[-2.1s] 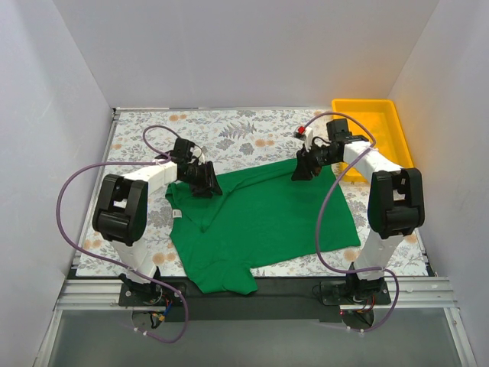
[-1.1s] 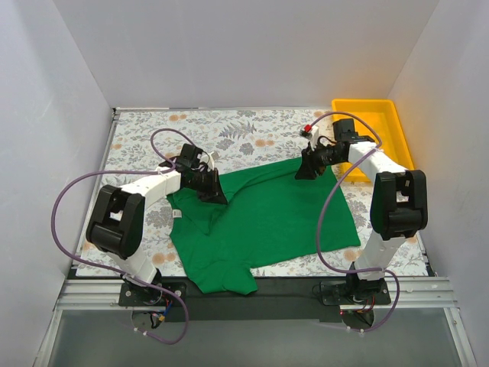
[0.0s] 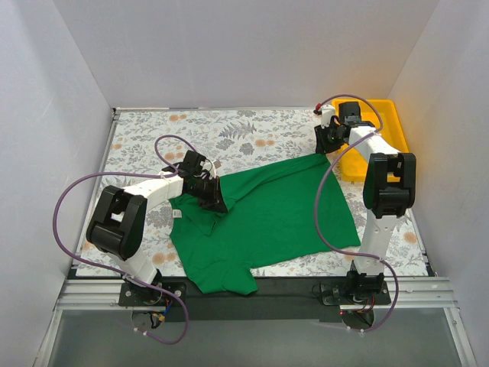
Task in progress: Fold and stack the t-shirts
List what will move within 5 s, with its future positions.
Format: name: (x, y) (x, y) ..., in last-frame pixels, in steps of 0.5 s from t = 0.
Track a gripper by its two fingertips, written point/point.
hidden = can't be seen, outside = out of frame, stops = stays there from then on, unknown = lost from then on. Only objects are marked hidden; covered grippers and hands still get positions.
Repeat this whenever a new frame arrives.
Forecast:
robot's left gripper: (227, 212)/(228, 211) (227, 212)/(228, 211) (227, 212)/(228, 211) (227, 212)/(228, 211) (227, 212)/(228, 211) (226, 212)/(228, 211) (226, 212)/(228, 211) (224, 210)/(232, 208) (185, 199)/(196, 190) (170, 191)/(177, 181) (172, 188)/(176, 183)
robot's right gripper: (316, 152)/(321, 150) (320, 151)/(324, 150) (320, 151)/(324, 150) (320, 155)/(322, 154) (324, 154)/(324, 154) (329, 159)/(329, 159) (327, 159)/(334, 155) (321, 157)/(328, 152) (317, 157)/(323, 152) stops

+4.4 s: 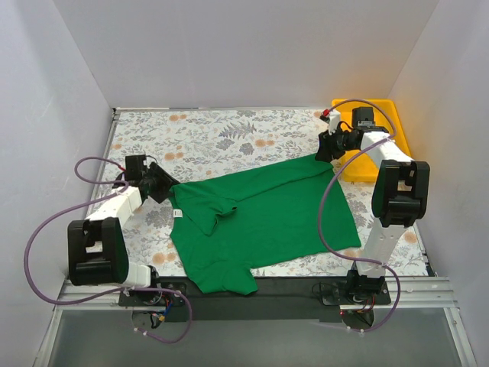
green t-shirt: (261, 220) (261, 220) (261, 220) (254, 218) (247, 215) (242, 214) (238, 193) (236, 182) stops
robot's left gripper: (172, 192)/(179, 182) (171, 189)/(177, 182) (173, 184)/(174, 183) (163, 184)/(163, 182) (157, 181)/(158, 180) (156, 179)/(157, 178) (153, 161)/(153, 160) (144, 149)/(150, 138) (151, 178)/(163, 165) (160, 193)/(169, 180) (154, 190)/(165, 176)
robot's right gripper: (316, 158)/(322, 154) (316, 159)/(322, 154) (317, 156)/(324, 153) (316, 153)/(323, 150) (309, 146)/(317, 144) (309, 150)/(309, 150) (306, 123)/(306, 123) (302, 124)/(314, 120) (251, 252)/(243, 236) (230, 241)/(226, 226) (219, 242)/(216, 232)

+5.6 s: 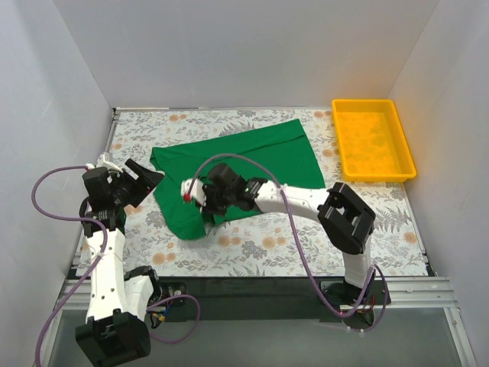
green t-shirt: (237, 177) (240, 172) (240, 172) (240, 172) (240, 172) (240, 172) (240, 172) (240, 172) (239, 171) (239, 167) (238, 164)
robot's left gripper: (150, 187)/(162, 174) (179, 192)/(192, 183) (186, 182)/(193, 180) (183, 182)/(192, 182) (189, 182)/(192, 182) (189, 179)/(191, 179) (187, 179)/(189, 179) (189, 179)/(190, 179) (188, 173)/(189, 173) (186, 159)/(188, 159) (187, 146)/(189, 146)
robot's right gripper: (205, 209)/(205, 209) (230, 190)/(236, 178) (262, 178)/(267, 166) (272, 179)/(277, 168) (274, 180)/(279, 169) (280, 182)/(285, 170) (318, 208)/(317, 194) (323, 205)/(321, 196) (323, 195)/(323, 195) (320, 173)/(320, 173) (316, 161)/(316, 161)

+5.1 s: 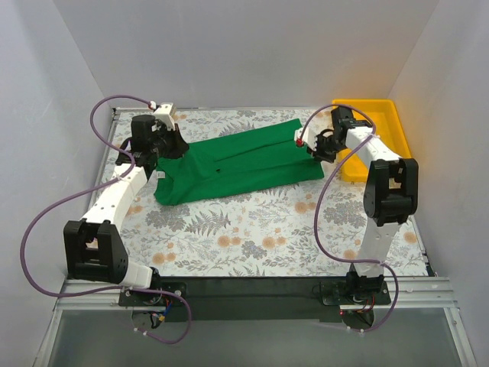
robot's left gripper: (187, 146)/(189, 146) (188, 141)/(190, 141) (184, 138)/(185, 138) (183, 137)/(184, 137) (182, 137)/(184, 137) (182, 138)/(184, 138) (183, 139)/(185, 139) (186, 137)/(187, 138) (190, 138)/(191, 139) (186, 132)/(187, 133) (179, 134)/(181, 135)
robot's right gripper: (315, 160)/(315, 160) (309, 155)/(309, 155) (310, 153)/(310, 153) (308, 149)/(308, 149) (305, 145)/(305, 145) (305, 149)/(306, 146) (293, 158)/(298, 150) (288, 167)/(292, 160) (286, 167)/(291, 159) stops

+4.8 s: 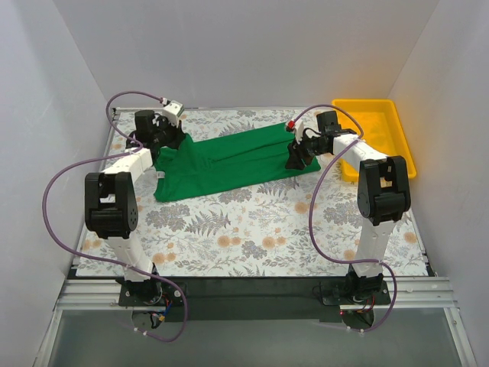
robot's left gripper: (184, 135)/(186, 135) (177, 135)/(178, 135) (177, 153)/(178, 153) (176, 165)/(177, 165) (176, 164)/(177, 165) (176, 164)/(177, 165) (176, 164)/(177, 165) (176, 151)/(177, 152) (176, 146)/(177, 146) (178, 135)/(179, 135) (156, 135)/(174, 135)
robot's right gripper: (285, 167)/(290, 159) (280, 169)/(283, 161) (227, 157)/(231, 152) (205, 157)/(211, 155) (201, 156)/(208, 155) (201, 151)/(202, 151) (203, 150)/(203, 150) (214, 142)/(214, 142) (213, 143)/(213, 143) (215, 146)/(215, 146) (221, 149)/(229, 147)

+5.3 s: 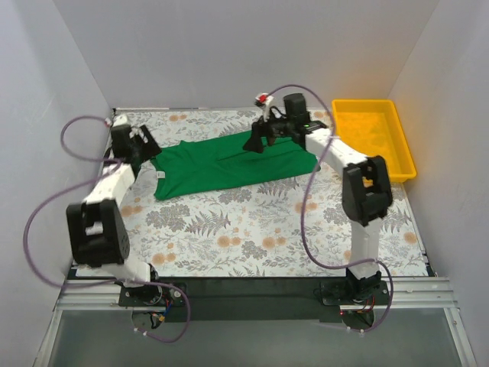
green t-shirt: (235, 159) (235, 159) (235, 159) (231, 160) (226, 161) (226, 165) (228, 176) (230, 183) stops
robot's left gripper: (141, 155)/(158, 146) (168, 209)/(173, 192) (161, 200)/(163, 194) (147, 194)/(148, 191) (144, 194)/(145, 191) (143, 186)/(144, 183) (139, 175)/(145, 166) (138, 175)/(148, 162) (152, 188)/(161, 176) stops
robot's right gripper: (242, 147)/(251, 136) (270, 191)/(274, 174) (277, 186)/(282, 169) (302, 195)/(303, 174) (301, 187)/(298, 172) (305, 197)/(305, 197) (301, 234)/(296, 220) (245, 154)/(250, 147) (241, 159)/(248, 155) stops

